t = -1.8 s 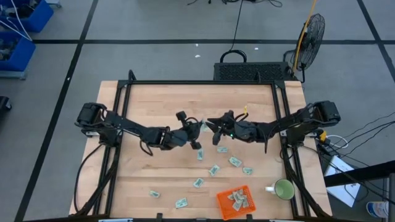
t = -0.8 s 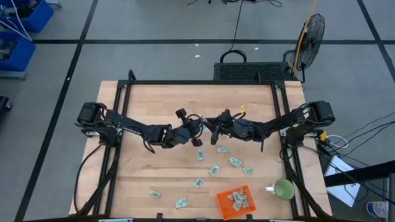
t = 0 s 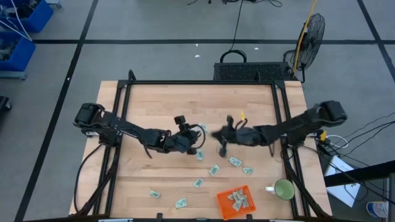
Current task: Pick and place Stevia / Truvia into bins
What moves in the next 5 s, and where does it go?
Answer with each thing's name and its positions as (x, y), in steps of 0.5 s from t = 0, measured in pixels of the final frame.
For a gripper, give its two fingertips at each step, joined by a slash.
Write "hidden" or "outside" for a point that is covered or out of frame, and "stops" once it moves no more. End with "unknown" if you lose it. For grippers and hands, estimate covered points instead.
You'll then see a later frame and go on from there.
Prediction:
green sweetener packet: (209, 134) (232, 193) stops
green sweetener packet: (154, 194) (154, 194) (154, 194) hidden hidden hidden (162, 184) hidden hidden hidden hidden
robot's left gripper: (198, 125)/(200, 131) (190, 155)/(189, 162) (168, 177)/(168, 184) (158, 189)/(158, 196) (153, 197)/(154, 202) (160, 189)/(161, 194) (162, 187)/(162, 191) (160, 184)/(161, 188) (166, 179)/(166, 181) (172, 172)/(172, 172) (186, 170)/(186, 170)
robot's right gripper: (209, 135)/(209, 135) (234, 191)/(234, 191) (235, 195)/(234, 192) (233, 193)/(230, 189) (227, 185)/(225, 180) (223, 177)/(221, 172) (220, 171)/(218, 166) (220, 171)/(218, 166) (214, 163)/(213, 156) (208, 167)/(206, 160) (207, 172)/(203, 165)

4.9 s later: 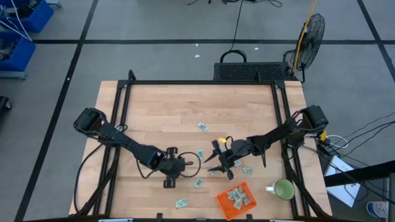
green sweetener packet: hidden hidden (198, 165) (199, 165) (198, 167) (197, 168) (197, 167) (203, 171) (227, 191) (233, 189) (233, 194)
robot's left gripper: (181, 170)/(181, 170) (196, 169)/(196, 169) (198, 169)/(198, 169) (199, 169)/(199, 169) (201, 166)/(201, 168) (194, 151)/(194, 155) (191, 144)/(191, 148) (190, 144)/(190, 148) (186, 147)/(186, 151) (176, 176)/(175, 180) (179, 189)/(178, 197)
robot's right gripper: (207, 170)/(204, 163) (201, 175)/(197, 168) (200, 173)/(197, 167) (201, 173)/(199, 170) (200, 169)/(200, 169) (203, 172)/(201, 168) (200, 167)/(198, 163) (201, 166)/(201, 166) (231, 191)/(231, 191) (238, 192)/(237, 190) (239, 197)/(236, 193)

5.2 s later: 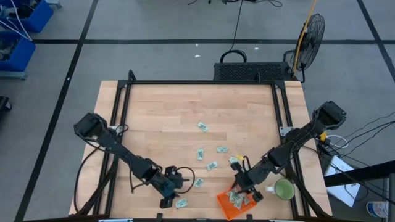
green sweetener packet: (181, 203) (181, 203) (185, 193) (191, 174) (196, 157) (200, 144) (202, 142) (202, 145) (206, 150) (227, 176) (233, 192)
robot's left gripper: (180, 189)/(179, 197) (187, 194)/(183, 202) (188, 198)/(184, 205) (190, 194)/(190, 194) (198, 147)/(198, 148) (201, 139)/(201, 139) (203, 136)/(203, 137) (205, 138)/(205, 139) (204, 139)/(205, 143) (200, 128)/(202, 133) (199, 124)/(201, 128)
robot's right gripper: (234, 195)/(231, 190) (223, 178)/(221, 173) (222, 177)/(221, 173) (222, 176)/(220, 171) (211, 153)/(212, 148) (206, 141)/(208, 137) (202, 143)/(203, 139) (202, 141)/(202, 140) (207, 146)/(207, 146) (229, 180)/(229, 180) (236, 191)/(235, 190)

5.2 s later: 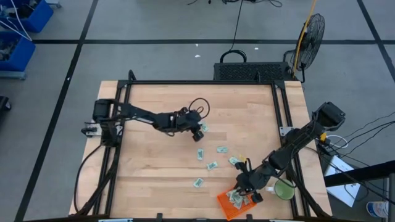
green sweetener packet: (233, 193) (233, 194) (236, 196) (239, 198) stops
green sweetener packet: (202, 127) (202, 127) hidden hidden hidden (207, 156) (209, 156) (211, 157) (219, 173) (228, 188) (231, 195)
robot's left gripper: (200, 121)/(202, 125) (200, 121)/(203, 124) (199, 124)/(202, 127) (201, 126)/(201, 126) (212, 140)/(212, 140) (210, 155)/(210, 155) (211, 153)/(211, 154) (212, 150)/(211, 154) (201, 157)/(201, 161) (201, 154)/(201, 159) (199, 157)/(199, 162)
robot's right gripper: (236, 192)/(234, 190) (238, 196)/(237, 193) (243, 201)/(241, 197) (230, 183)/(229, 179) (219, 154)/(219, 150) (208, 158)/(208, 154) (208, 157)/(208, 156) (210, 159)/(210, 159) (232, 193)/(232, 193) (237, 200)/(236, 199) (233, 192)/(231, 188)

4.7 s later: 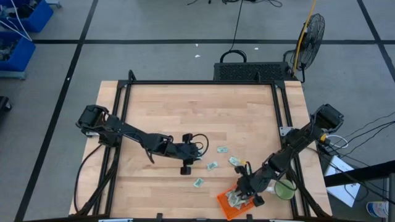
green sweetener packet: (200, 154) (200, 154) (201, 154) (201, 154) (204, 156) (206, 158) (210, 159) (213, 159) (214, 159) (219, 167) (232, 188)
robot's left gripper: (200, 154)/(200, 159) (199, 158)/(198, 163) (200, 157)/(199, 161) (200, 154)/(200, 158) (201, 154)/(201, 154) (206, 159)/(206, 159) (211, 160)/(211, 160) (212, 160)/(212, 160) (211, 159)/(211, 159) (211, 155)/(210, 160) (208, 153)/(208, 159)
robot's right gripper: (237, 197)/(235, 193) (230, 189)/(228, 185) (228, 187)/(226, 183) (228, 187)/(226, 183) (223, 178)/(222, 174) (215, 161)/(214, 157) (210, 161)/(209, 157) (212, 161)/(211, 157) (211, 159)/(211, 159) (216, 163)/(216, 163) (236, 196)/(236, 196)

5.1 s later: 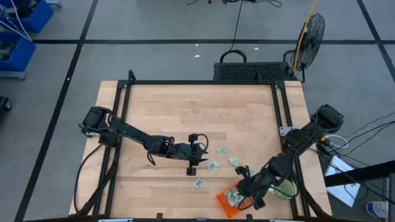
green sweetener packet: (198, 183) (198, 183) (198, 183) (198, 183) (202, 172) (207, 154) (211, 144) stops
robot's left gripper: (208, 153)/(208, 159) (200, 169)/(199, 174) (201, 175)/(199, 180) (201, 177)/(200, 183) (202, 175)/(202, 175) (209, 151)/(209, 151) (212, 142)/(212, 142) (214, 142)/(214, 142) (211, 140)/(211, 140) (211, 140)/(211, 141) (214, 143)/(214, 144)
robot's right gripper: (237, 195)/(237, 194) (240, 189)/(239, 185) (236, 189)/(234, 184) (232, 185)/(231, 180) (222, 163)/(223, 158) (219, 146)/(220, 144) (217, 147)/(217, 144) (211, 146)/(211, 143) (211, 147)/(211, 145) (211, 141)/(212, 139) (211, 144)/(211, 144)

